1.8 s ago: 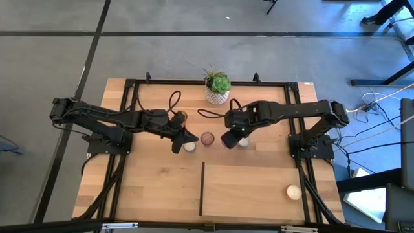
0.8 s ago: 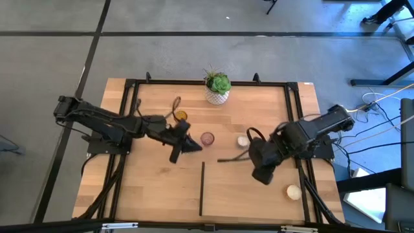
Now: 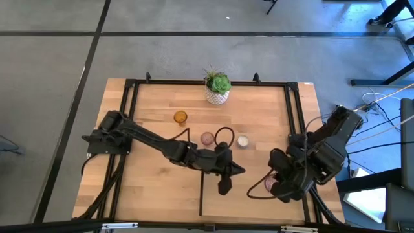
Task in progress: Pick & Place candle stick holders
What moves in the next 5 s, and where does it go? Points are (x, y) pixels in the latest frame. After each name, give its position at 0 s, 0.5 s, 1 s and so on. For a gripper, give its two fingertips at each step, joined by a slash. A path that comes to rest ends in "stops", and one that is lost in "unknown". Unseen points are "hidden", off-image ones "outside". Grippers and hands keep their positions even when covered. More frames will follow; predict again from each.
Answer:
pink glass candle holder: (273, 184) (279, 181) (284, 179) (288, 177) (293, 175) (295, 176) (296, 175) (296, 175) (296, 175) (294, 174) (289, 173)
robot's left gripper: (245, 172)/(245, 172) (249, 173)/(249, 173) (251, 173)/(251, 173) (225, 147)/(225, 147) (223, 149)/(223, 149) (226, 150)/(226, 150) (225, 150)/(226, 150) (225, 150)/(226, 150) (226, 150)/(226, 150) (229, 154)/(229, 154) (230, 154)/(230, 154)
robot's right gripper: (274, 177)/(275, 175) (278, 177)/(279, 175) (285, 172)/(286, 170) (288, 173)/(289, 171) (294, 170)/(294, 168) (295, 170)/(296, 169) (297, 170)/(297, 169) (296, 171)/(298, 169) (295, 172)/(298, 167) (295, 172)/(298, 166) (293, 168)/(294, 165)

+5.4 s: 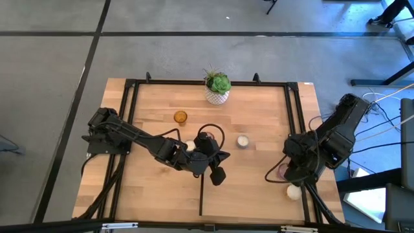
pink glass candle holder: (286, 172) (283, 185) (287, 193) (292, 194) (295, 203) (303, 207) stops
robot's right gripper: (288, 166)/(289, 164) (283, 182)/(283, 180) (288, 188)/(288, 186) (293, 186)/(293, 184) (296, 196)/(296, 195) (305, 202)/(305, 200) stops

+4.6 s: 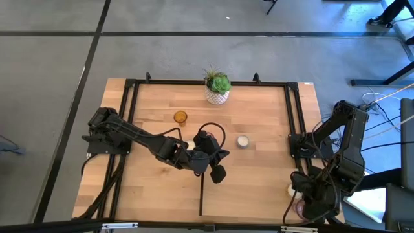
robot's left gripper: (229, 152)/(229, 152) (229, 152)/(229, 152) (229, 152)/(229, 152) (229, 152)/(229, 152) (229, 152)/(229, 152) (229, 150)/(229, 150) (228, 146)/(228, 146) (216, 123)/(216, 123) (204, 107)/(204, 107) (187, 107)/(188, 107) (183, 117)/(183, 117)
robot's right gripper: (306, 203)/(306, 201) (306, 205)/(306, 200) (305, 206)/(307, 198) (304, 204)/(305, 195) (304, 201)/(306, 192) (305, 197)/(306, 188) (285, 171)/(287, 162) (262, 132)/(267, 125) (248, 120)/(253, 116) (228, 132)/(232, 127) (220, 130)/(224, 126)

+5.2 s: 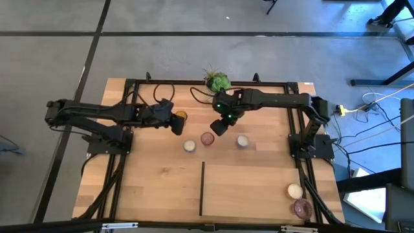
robot's right gripper: (218, 130)/(223, 126) (214, 137)/(218, 133) (209, 139)/(214, 135) (210, 140)/(214, 136) (209, 139)/(213, 135) (209, 139)/(213, 135) (207, 140)/(211, 136) (210, 131)/(214, 127) (212, 134)/(217, 130) (210, 136)/(214, 131) (209, 136)/(214, 132)

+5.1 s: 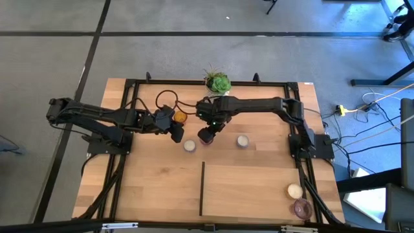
pink glass candle holder: (207, 138) (207, 138) (208, 138) (214, 139) (220, 134) (226, 142) (238, 163) (260, 171) (275, 171) (289, 170) (298, 170)
robot's left gripper: (184, 125)/(184, 125) (184, 125)/(184, 125) (184, 124)/(184, 124) (183, 124)/(183, 124) (183, 124)/(183, 124) (193, 134)/(193, 134) (193, 134)/(193, 134) (194, 125)/(194, 125) (194, 117)/(194, 117) (199, 119)/(199, 119) (201, 121)/(201, 121)
robot's right gripper: (209, 137)/(213, 133) (209, 138)/(213, 134) (211, 136)/(212, 135) (218, 136)/(218, 135) (221, 125)/(222, 124) (226, 135)/(226, 134) (240, 157)/(240, 156) (266, 167)/(267, 166) (289, 167)/(290, 166) (296, 163)/(297, 162) (300, 167)/(300, 166)

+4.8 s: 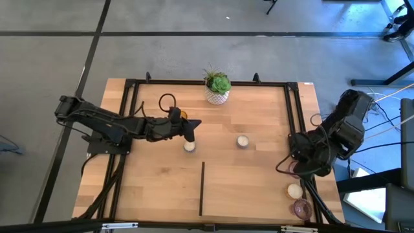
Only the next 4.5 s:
robot's left gripper: (201, 121)/(201, 121) (201, 120)/(201, 121) (201, 121)/(201, 121) (201, 120)/(201, 120) (201, 120)/(201, 120) (201, 120)/(201, 120) (202, 119)/(202, 119) (202, 115)/(202, 115) (206, 110)/(206, 110) (187, 116)/(187, 116)
robot's right gripper: (298, 165)/(299, 164) (300, 168)/(300, 167) (300, 169)/(301, 168) (300, 171)/(302, 168) (298, 173)/(302, 167) (300, 169)/(303, 164) (299, 164)/(301, 158) (279, 140)/(281, 134) (242, 125)/(245, 121) (225, 126)/(229, 123)

